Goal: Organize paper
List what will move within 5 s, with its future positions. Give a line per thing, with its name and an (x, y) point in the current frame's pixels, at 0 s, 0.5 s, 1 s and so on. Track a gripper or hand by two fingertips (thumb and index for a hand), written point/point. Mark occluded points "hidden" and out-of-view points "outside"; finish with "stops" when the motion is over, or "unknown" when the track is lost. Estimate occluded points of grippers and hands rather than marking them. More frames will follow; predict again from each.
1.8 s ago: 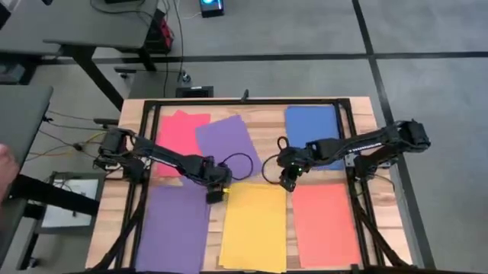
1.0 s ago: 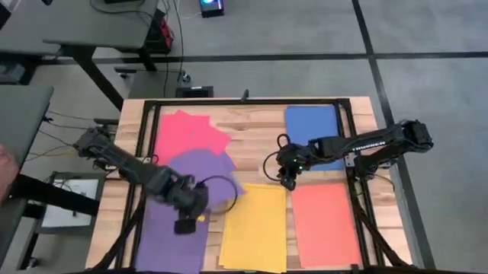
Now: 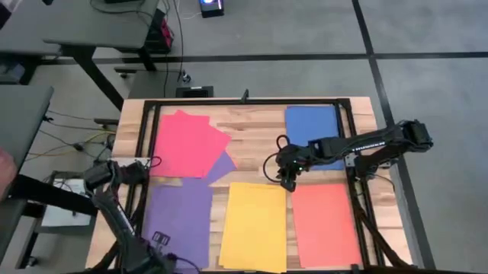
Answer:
left gripper: (158, 264)/(159, 263) (153, 266)/(156, 265) (150, 259)/(156, 253) (143, 244)/(150, 236) (136, 229)/(143, 220) (137, 231)/(144, 222) (137, 231)/(144, 222) (137, 231)/(144, 222) (137, 231)/(144, 222) (142, 226)/(148, 217) (153, 214)/(158, 204)
right gripper: (286, 174)/(284, 167) (285, 174)/(284, 167) (279, 183)/(274, 177) (259, 199)/(253, 193) (227, 215)/(223, 208) (212, 214)/(210, 207) (210, 211)/(207, 205) (215, 228)/(212, 221) (215, 243)/(211, 236) (214, 232)/(211, 225) (223, 208)/(221, 201)

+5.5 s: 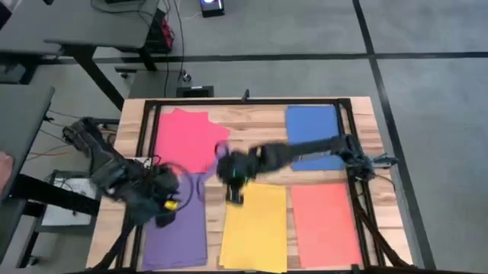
left gripper: (165, 201)/(168, 191) (182, 183)/(185, 174) (192, 174)/(194, 166) (194, 174)/(195, 167) (202, 173)/(204, 167) (203, 167)/(206, 161) (200, 160)/(205, 154) (186, 151)/(191, 145) (189, 154)/(194, 148) (192, 158)/(197, 152) (196, 160)/(200, 155)
right gripper: (233, 185)/(230, 177) (242, 149)/(235, 144) (249, 123)/(239, 119) (252, 123)/(242, 119) (257, 128)/(248, 124) (267, 117)/(257, 113) (269, 112)/(259, 108) (245, 128)/(237, 124) (237, 139)/(230, 133) (230, 149)/(224, 143) (228, 152)/(223, 146)

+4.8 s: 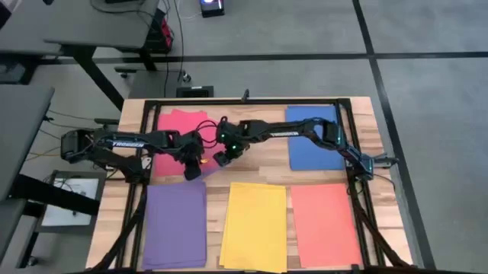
red paper sheet: (182, 143) (185, 142) (189, 143) (197, 143) (202, 144) (207, 145) (210, 146) (214, 146) stops
red paper sheet: (192, 141) (193, 140) (197, 140) (204, 140) (209, 142) (214, 143) stops
purple-topped paper pile: (197, 149) (198, 149) (201, 149) (208, 149) (212, 150) (217, 151) (219, 153) stops
left gripper: (194, 160)/(199, 155) (199, 158)/(203, 153) (204, 152)/(208, 146) (198, 156)/(202, 151) (202, 157)/(205, 152) (205, 158)/(208, 153) stops
right gripper: (225, 155)/(220, 148) (231, 147)/(226, 141) (233, 140)/(228, 134) (231, 144)/(226, 138) (231, 155)/(227, 148) (232, 166)/(228, 158) (231, 167)/(227, 158) (230, 167)/(227, 158) (230, 165)/(227, 157) stops

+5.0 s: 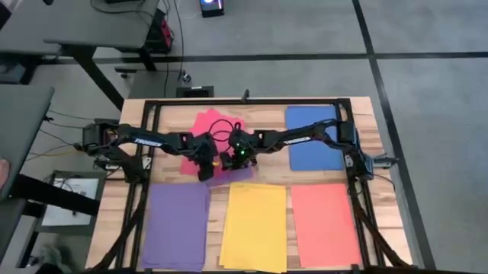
red paper sheet: (216, 146) (216, 147) (215, 148) (213, 150) (220, 138) (258, 135) (258, 147) stops
red paper sheet: (217, 144) (217, 144) (216, 145) (214, 145) (212, 145) (211, 145) (211, 145) (208, 143) (199, 141) (195, 141) (195, 141)
purple-topped paper pile: (221, 154) (221, 154) (220, 154) (218, 153) (217, 153) (217, 153) (217, 153) (209, 152) (194, 151) (190, 151) (190, 151)
left gripper: (207, 161)/(210, 155) (207, 161)/(210, 155) (207, 160)/(210, 154) (206, 157)/(209, 152) (199, 151)/(202, 145) (204, 148)/(208, 142) (217, 157)/(221, 151) (210, 157)/(213, 152) (197, 154)/(199, 149) stops
right gripper: (231, 161)/(228, 155) (231, 162)/(228, 157) (230, 162)/(229, 158) (231, 158)/(230, 156) (241, 136)/(240, 134) (276, 129)/(275, 126) (278, 144)/(278, 142) (277, 141)/(276, 139) (273, 144)/(273, 142) (274, 148)/(274, 145) (276, 149)/(275, 144)

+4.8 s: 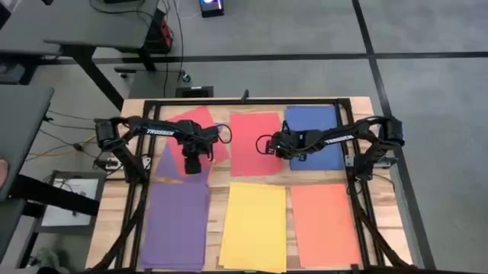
red paper sheet: (195, 141) (195, 141) (195, 141) (195, 141) (194, 141) (194, 140) (194, 139) (195, 139) (205, 141) (233, 146) (242, 147)
left gripper: (196, 152)/(197, 147) (195, 152)/(197, 147) (194, 139)/(199, 133) (194, 125)/(201, 119) (193, 111)/(203, 105) (194, 110)/(201, 105) (195, 108)/(200, 106) (196, 106)/(198, 104) (200, 101)/(203, 99) (226, 106)/(229, 104) (241, 110)/(243, 109)
right gripper: (275, 149)/(274, 145) (277, 150)/(276, 142) (280, 147)/(278, 140) (282, 145)/(280, 137) (285, 142)/(282, 134) (285, 142)/(282, 134) (285, 142)/(282, 134) (285, 142)/(282, 134) (286, 144)/(283, 135) (289, 145)/(286, 137) (293, 143)/(289, 135)
human hand: (2, 160)/(7, 165) (2, 160)/(7, 165) (2, 160)/(7, 165) (2, 160)/(7, 165) (2, 160)/(7, 165) (2, 160)/(7, 165) (2, 160)/(7, 165) (2, 160)/(8, 165) (2, 155)/(7, 161) (2, 137)/(6, 146) (1, 138)/(4, 145)

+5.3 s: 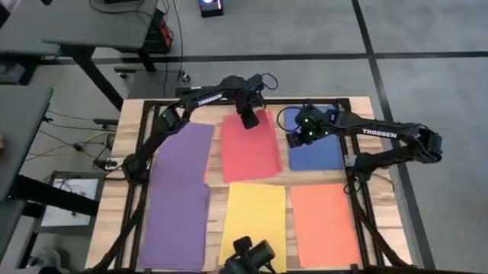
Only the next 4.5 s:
left gripper: (249, 112)/(252, 111) (253, 112)/(255, 111) (247, 115)/(255, 109) (240, 127)/(248, 121) (233, 140)/(241, 133) (237, 116)/(244, 109) (238, 110)/(245, 103) (238, 111)/(244, 105) stops
right gripper: (295, 142)/(291, 134) (295, 142)/(291, 134) (295, 144)/(292, 136) (292, 150)/(289, 142) (289, 155)/(287, 148) (279, 163)/(275, 156) (273, 169)/(267, 163) (273, 172)/(267, 166) (272, 175)/(267, 168) (271, 178)/(266, 171)
human hand: (1, 138)/(2, 145) (2, 137)/(6, 145) (2, 152)/(5, 157) outside outside outside (1, 160)/(4, 164) stops

